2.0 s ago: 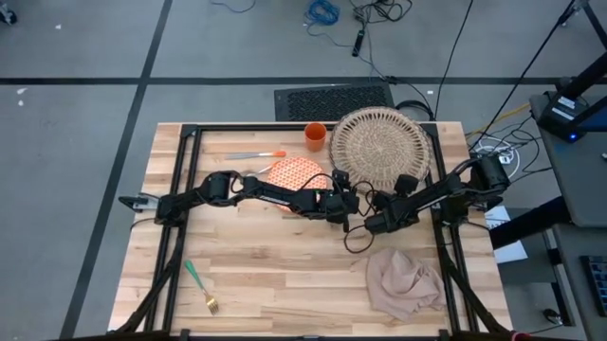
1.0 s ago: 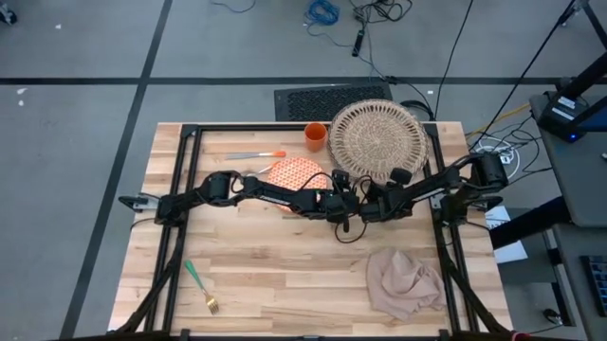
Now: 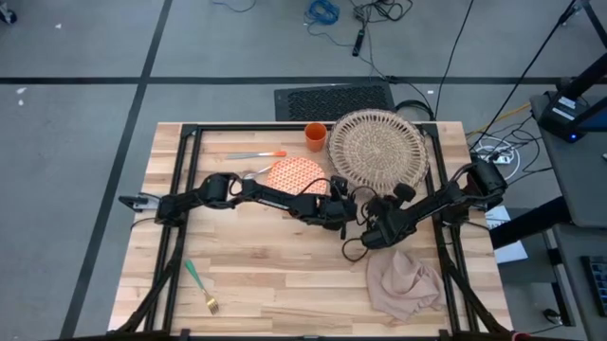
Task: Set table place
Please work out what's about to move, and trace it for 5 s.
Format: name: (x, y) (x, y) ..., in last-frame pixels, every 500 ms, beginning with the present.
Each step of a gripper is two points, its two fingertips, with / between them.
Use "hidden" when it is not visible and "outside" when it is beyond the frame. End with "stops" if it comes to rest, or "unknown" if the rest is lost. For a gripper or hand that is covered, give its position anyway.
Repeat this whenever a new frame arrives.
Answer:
round woven placemat: (377, 152) (377, 146) (365, 145) (355, 149) (346, 155) (337, 161) (331, 163) (327, 164) (323, 169) (315, 194) (306, 220)
orange cup: (315, 136) (315, 136) (315, 136) hidden hidden hidden hidden hidden (295, 144) (287, 140) (279, 137)
robot's left gripper: (347, 191)/(345, 201) (343, 201)/(340, 210) (334, 210)/(332, 220) (326, 214)/(323, 223) (320, 215)/(317, 224) (326, 221)/(324, 230) (302, 210)/(303, 221) (277, 198)/(280, 209) (273, 194)/(277, 205) (257, 180)/(263, 192) (237, 170)/(245, 183)
robot's right gripper: (385, 196)/(385, 196) (386, 186)/(386, 186) (385, 177)/(385, 177) (379, 176)/(379, 176) (372, 186)/(372, 186) (364, 198)/(364, 198) (362, 198)/(362, 198) (351, 197)/(351, 197) (350, 180)/(350, 180) (346, 198)/(346, 198) (328, 251)/(328, 251)

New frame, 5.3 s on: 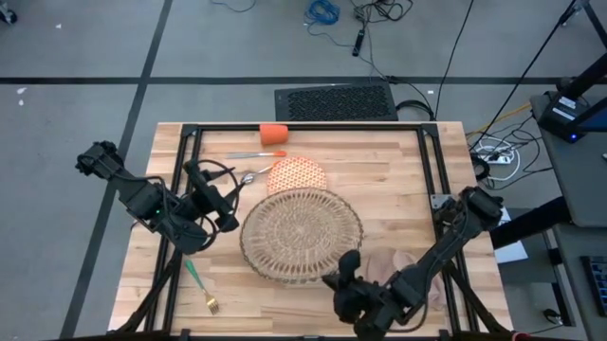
round woven placemat: (302, 235) (305, 257) (305, 268) (304, 262) stops
orange patterned plate: (296, 185) (296, 185) (296, 184) (296, 182) (296, 177) (296, 177) (296, 177) (296, 177) (296, 177) (296, 177) (297, 172)
robot's left gripper: (237, 170)/(245, 183) (237, 169)/(245, 183) (238, 171)/(246, 185) (241, 174)/(248, 188) (241, 175)/(248, 188) (241, 175)/(249, 189) (259, 194)/(264, 206) (269, 203)/(270, 213) (277, 190)/(276, 201) (274, 189)/(272, 199) (279, 184)/(278, 192)
robot's right gripper: (324, 279)/(324, 279) (331, 308)/(331, 308) (330, 328)/(330, 328) (325, 310)/(325, 310) (325, 304)/(325, 304) (328, 312)/(326, 301) (323, 264)/(321, 254) (344, 244)/(345, 235) (360, 246)/(362, 237) stops

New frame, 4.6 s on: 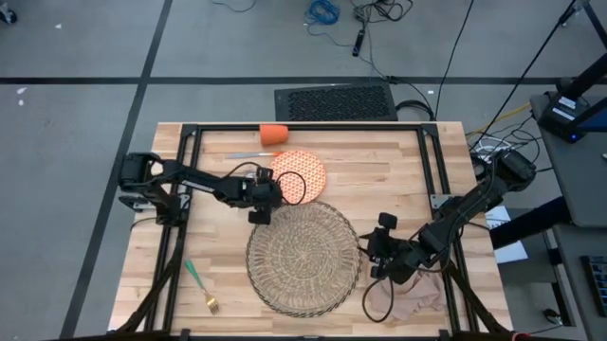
orange patterned plate: (296, 177) (298, 170) (298, 166) (298, 169) (301, 173) (300, 196) (297, 225) (298, 250) (306, 253) (308, 251) (309, 257)
robot's left gripper: (273, 189)/(271, 199) (280, 187)/(279, 192) (287, 185)/(287, 185) (288, 188)/(288, 188) (290, 195)/(290, 195) (289, 207)/(289, 207) (277, 245)/(277, 245) (277, 271)/(277, 271) (287, 267)/(287, 267) (288, 266)/(288, 266) (288, 273)/(288, 273)

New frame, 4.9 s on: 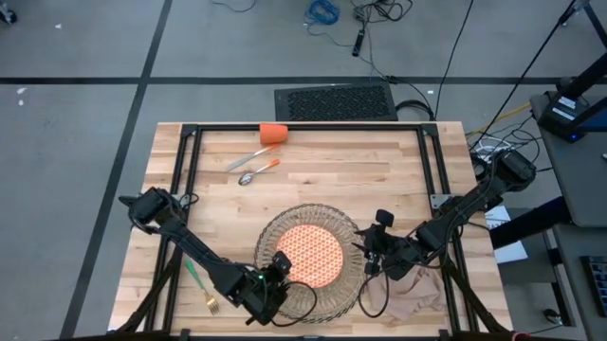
green-handled gold fork: (201, 287) (201, 287) (201, 287) (201, 287) hidden (201, 287) (201, 288) (212, 285) (234, 265) (265, 223) (297, 170)
robot's left gripper: (288, 272)/(288, 272) (288, 276)/(286, 278) (289, 275)/(285, 280) (272, 270)/(268, 276) (229, 280)/(222, 290) (208, 286)/(201, 295) (203, 284)/(198, 291) (208, 285)/(207, 285) (231, 267)/(231, 267) (270, 220)/(270, 220) (302, 174)/(302, 174)
robot's right gripper: (352, 242)/(354, 233) (352, 242)/(354, 234) (352, 242)/(354, 234) (352, 242)/(354, 234) (351, 243)/(353, 234) (350, 243)/(352, 235) (350, 243)/(352, 235) (349, 244)/(352, 235) (349, 244)/(351, 235) (351, 249)/(353, 240) (352, 268)/(354, 259)

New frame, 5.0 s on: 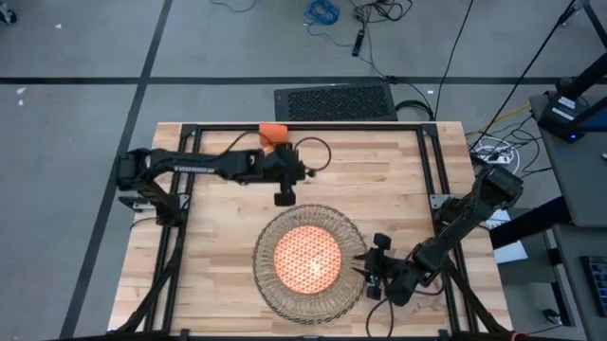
green-handled gold fork: (297, 170) (310, 167) (323, 165) (337, 163) (335, 169) hidden hidden (335, 169) stops
pink cloth napkin: (403, 284) (403, 284) (403, 284) (403, 284) (403, 284) (403, 284) (403, 284) (403, 284) (398, 277) (390, 265) (380, 245)
robot's left gripper: (302, 174)/(302, 174) (329, 156)/(329, 156) (336, 160)/(336, 160) (337, 159)/(337, 160) (339, 158)/(338, 163) (336, 180)/(335, 185) (328, 228)/(325, 233) (323, 235)/(320, 240) (322, 236)/(319, 241) (335, 221)/(333, 228) (340, 230)/(337, 237)
robot's right gripper: (352, 268)/(354, 259) (348, 274)/(350, 266) (350, 279)/(351, 270) (350, 279)/(352, 271) (350, 280)/(351, 271) (387, 279)/(387, 270) (405, 295)/(405, 285) (412, 297)/(413, 288) (396, 279)/(396, 279) (393, 243)/(393, 243) (379, 197)/(379, 197)

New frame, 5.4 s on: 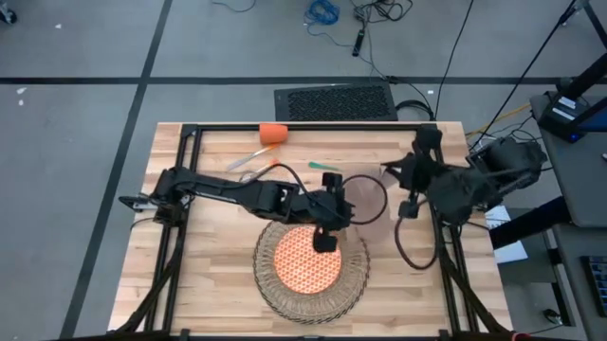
pink cloth napkin: (368, 205) (364, 185) (362, 175) (357, 166) (357, 165) (357, 167) (360, 176) (362, 189) (360, 191) (351, 180) (345, 175)
robot's left gripper: (354, 206)/(353, 212) (359, 188)/(360, 194) (358, 183)/(361, 187) (348, 159)/(352, 163) (345, 165)/(348, 169) (346, 160)/(349, 164) (337, 154)/(337, 154) (302, 131)/(302, 131) (307, 161)/(308, 162) (309, 179)/(315, 187) (314, 187)/(321, 196)
robot's right gripper: (381, 165)/(381, 165) (382, 146)/(382, 146) (382, 130)/(382, 130) (375, 122)/(375, 122) (376, 118)/(376, 118) (375, 121)/(375, 121) (377, 132)/(377, 132) (380, 154)/(380, 154) (371, 147)/(371, 147) (366, 135)/(366, 135) (344, 123)/(344, 123)

